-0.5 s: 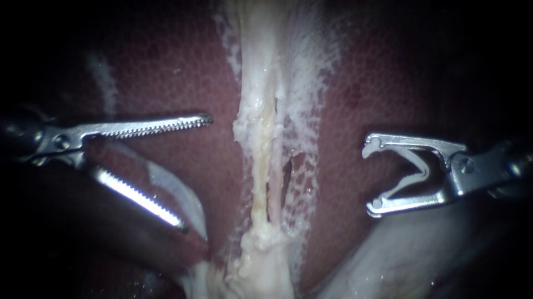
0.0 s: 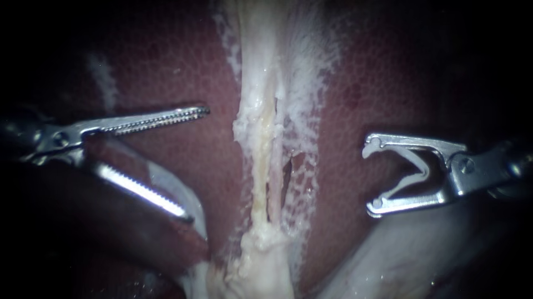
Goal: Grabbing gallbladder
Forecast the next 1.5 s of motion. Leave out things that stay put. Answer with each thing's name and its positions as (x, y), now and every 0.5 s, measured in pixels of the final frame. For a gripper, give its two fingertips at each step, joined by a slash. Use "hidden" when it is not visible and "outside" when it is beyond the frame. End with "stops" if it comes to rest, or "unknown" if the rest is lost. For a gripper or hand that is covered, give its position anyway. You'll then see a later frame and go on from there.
left gripper: (208, 110)/(192, 219) (228, 102)/(221, 203) (248, 108)/(251, 174) (254, 118)/(259, 138)

